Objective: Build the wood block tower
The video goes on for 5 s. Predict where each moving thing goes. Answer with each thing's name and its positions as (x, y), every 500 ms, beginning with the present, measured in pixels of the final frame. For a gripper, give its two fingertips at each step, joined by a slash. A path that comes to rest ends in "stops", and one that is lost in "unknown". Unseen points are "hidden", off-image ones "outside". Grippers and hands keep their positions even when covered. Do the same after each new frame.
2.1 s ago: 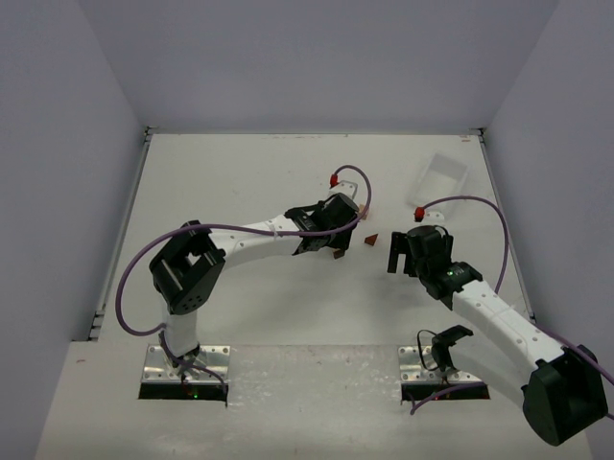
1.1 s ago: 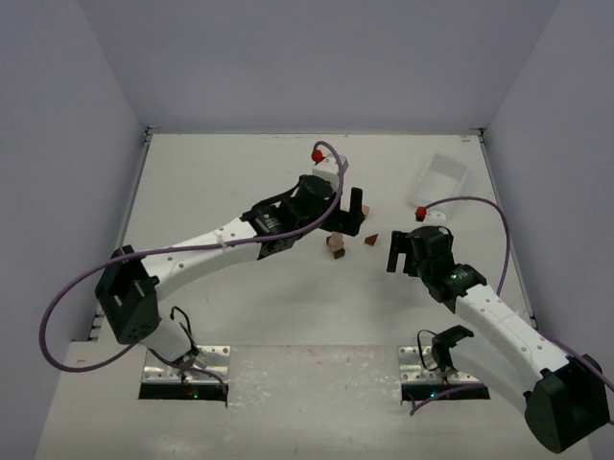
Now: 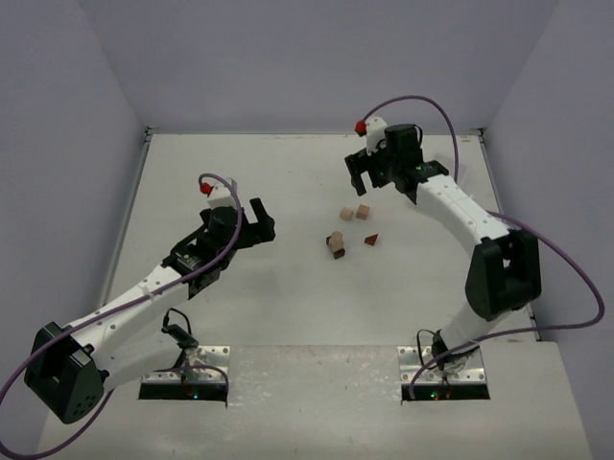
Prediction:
light wooden cube: (363, 212) (363, 212) (363, 212) (363, 212) (363, 212) hidden (372, 196) hidden hidden (337, 233) (337, 232)
robot's right gripper: (353, 181)/(381, 167) (358, 207)/(388, 214) (356, 212)/(383, 217) (353, 225)/(370, 205) (355, 223)/(364, 207) (359, 217)/(364, 213) (369, 194)/(376, 193) (342, 218)/(350, 216) (339, 231)/(346, 228) (332, 234)/(339, 230) (331, 233)/(338, 229)

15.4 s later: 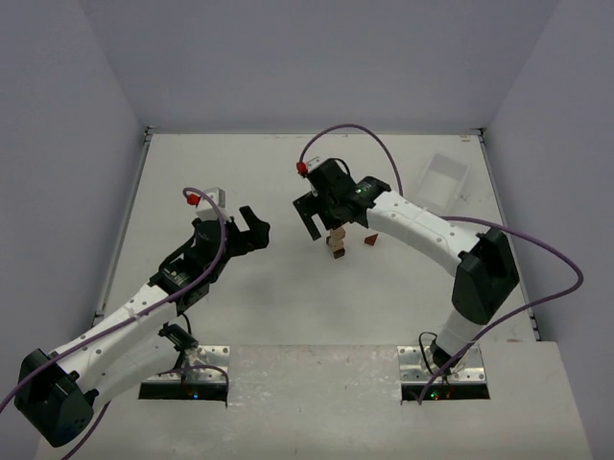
light wooden cylinder: hidden (346, 214) (346, 214) (346, 214) (348, 210) (353, 203) (352, 202) (332, 230) (319, 260) (318, 254) (317, 253)
robot's left gripper: (236, 229)/(267, 224) (233, 230)/(265, 225) (230, 227)/(262, 221) (232, 229)/(264, 223) (232, 229)/(264, 223) (231, 228)/(263, 222) (243, 225)/(273, 222) (286, 229)/(304, 241) (307, 246)/(321, 259) (310, 248)/(320, 256) (317, 252)/(321, 255)
robot's right gripper: (314, 229)/(343, 214) (355, 178)/(388, 172) (365, 208)/(393, 203) (350, 220)/(371, 211) (338, 222)/(355, 210) (345, 218)/(349, 214) (359, 195)/(365, 191) (325, 261)/(327, 253) (316, 266)/(318, 258) stops

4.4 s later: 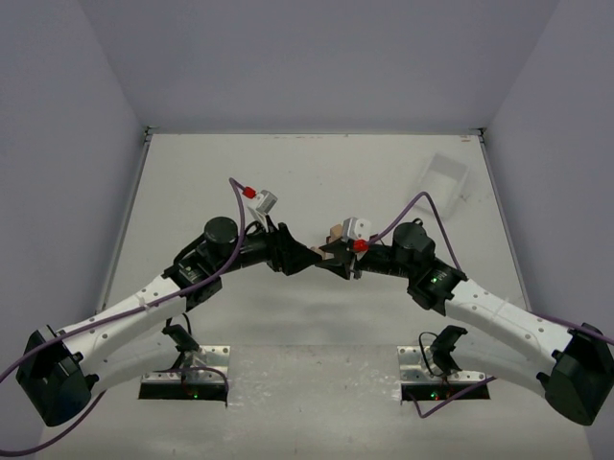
robot's left gripper: (309, 248)/(321, 257) (316, 252)/(321, 256) (313, 245)/(318, 247) (332, 214)/(339, 216) (336, 217)/(343, 221) (337, 220)/(344, 224) stops
robot's right gripper: (314, 263)/(316, 254) (313, 263)/(316, 255) (316, 270)/(334, 241) (389, 251)/(421, 257) (396, 257)/(427, 267) stops

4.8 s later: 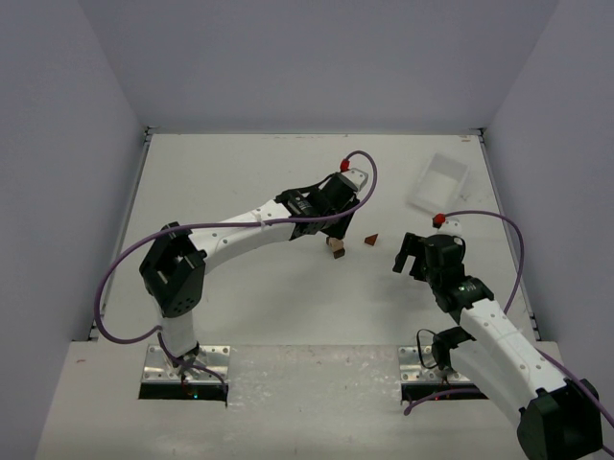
reddish-brown triangular block: (371, 240) (371, 240) (371, 240) (371, 240) (371, 240) (372, 242) (372, 245) (377, 248) (412, 245) hidden (409, 239)
robot's left gripper: (338, 223)/(345, 227) (338, 223)/(346, 227) (333, 218)/(352, 229) (335, 199)/(365, 217) (222, 210)/(255, 205) (207, 219)/(239, 209) (212, 220)/(243, 211) stops
robot's right gripper: (397, 256)/(428, 266) (397, 256)/(428, 266) (396, 257)/(427, 266) (392, 259)/(423, 266) (380, 254)/(407, 265) (373, 228)/(390, 238) (372, 237)/(382, 243) (375, 242)/(376, 243) (419, 235)/(421, 235) (424, 238)/(426, 237) (412, 234)/(413, 234)

